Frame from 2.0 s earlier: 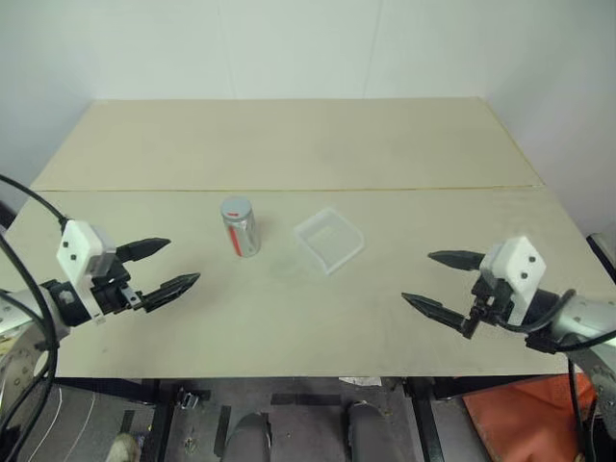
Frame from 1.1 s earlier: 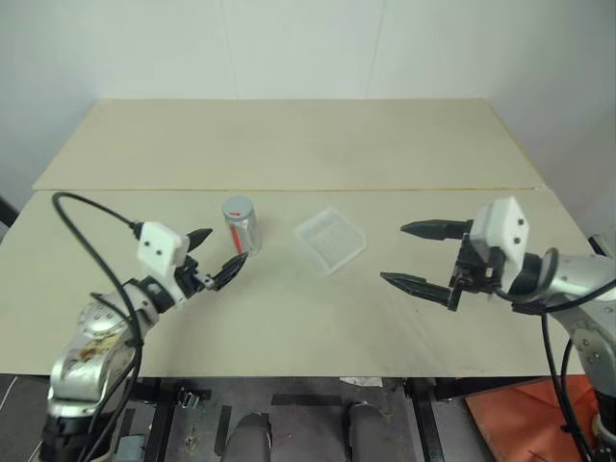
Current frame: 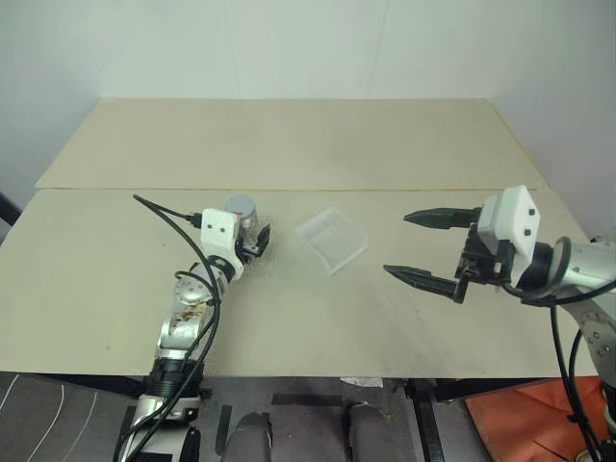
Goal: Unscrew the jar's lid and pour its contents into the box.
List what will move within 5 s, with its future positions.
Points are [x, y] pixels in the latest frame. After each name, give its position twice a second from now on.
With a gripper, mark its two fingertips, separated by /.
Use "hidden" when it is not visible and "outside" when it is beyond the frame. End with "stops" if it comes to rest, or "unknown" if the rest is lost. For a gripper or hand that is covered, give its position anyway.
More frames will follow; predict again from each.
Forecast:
silver jar with red stripe: [244, 228] [266, 212] [290, 217] [297, 220] [304, 223] [309, 242] [296, 237] [290, 231] [300, 230] [294, 232] [284, 235]
gray lid with red mark: [241, 206] [261, 186] [286, 190] [294, 193] [302, 196] [306, 215] [292, 207] [286, 201] [296, 201] [290, 204] [279, 206]
left gripper: [231, 217]/[269, 224] [264, 199]/[288, 210] [299, 202]/[311, 221] [308, 206]/[319, 227] [317, 209]/[326, 232] [324, 229]/[329, 257] [313, 222]/[318, 250] [306, 216]/[313, 241] [315, 217]/[321, 242] [309, 218]/[316, 243] [300, 221]/[306, 247]
right gripper: [403, 218]/[383, 267] [391, 186]/[369, 234] [362, 163]/[343, 210] [335, 171]/[318, 210] [308, 178]/[294, 211] [286, 197]/[292, 238] [314, 191]/[317, 239] [324, 171]/[313, 223] [288, 171]/[268, 214] [300, 172]/[281, 214] [346, 158]/[324, 192]

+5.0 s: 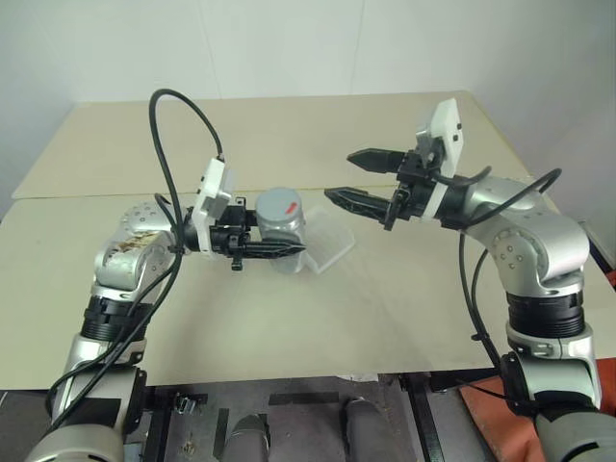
silver jar with red stripe: [284, 235] [295, 235] [294, 236] [278, 236] [280, 237] [293, 234] [295, 233] [292, 229] [285, 226] [289, 228] [296, 229]
gray lid with red mark: [279, 206] [292, 206] [291, 207] [274, 208] [276, 210] [291, 206] [294, 204] [290, 201] [281, 197] [286, 200] [293, 202]
left gripper: [300, 221]/[306, 247] [310, 220]/[317, 246] [309, 222]/[316, 248] [292, 222]/[299, 247] [294, 224]/[301, 250] [307, 220]/[315, 245] [310, 219]/[318, 244] [307, 216]/[315, 240] [299, 213]/[307, 237] [303, 215]/[312, 239] [310, 215]/[318, 239]
right gripper: [346, 158]/[324, 192] [295, 173]/[274, 221] [278, 178]/[258, 222] [295, 184]/[276, 227] [337, 169]/[314, 207] [298, 169]/[274, 212] [281, 171]/[260, 214] [295, 175]/[270, 217] [336, 159]/[310, 195] [342, 175]/[320, 216] [304, 177]/[282, 220]

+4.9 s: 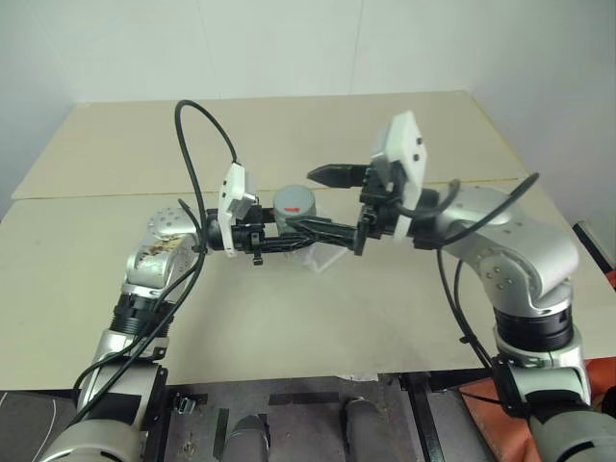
silver jar with red stripe: [296, 229] [295, 228] [294, 229] [274, 222] [257, 217] [267, 193] [282, 179] [298, 165] [291, 167] [262, 203] [254, 219]
gray lid with red mark: [294, 202] [292, 200] [291, 201] [357, 218] [410, 244] [412, 257] stops
left gripper: [310, 216]/[319, 239] [308, 215]/[316, 238] [308, 216]/[316, 240] [286, 210]/[296, 231] [268, 205]/[280, 225] [266, 186]/[284, 204] [282, 172]/[299, 179] [297, 158]/[314, 154] [288, 159]/[300, 151] [254, 194]/[279, 198] [240, 210]/[277, 222]
right gripper: [306, 176]/[285, 220] [295, 178]/[272, 218] [287, 182]/[270, 213] [353, 203]/[338, 222] [406, 234]/[393, 242] [423, 235]/[395, 256] [409, 226]/[383, 253] [395, 217]/[372, 249] [385, 210]/[364, 247] [383, 212]/[361, 248] [381, 214]/[359, 250]

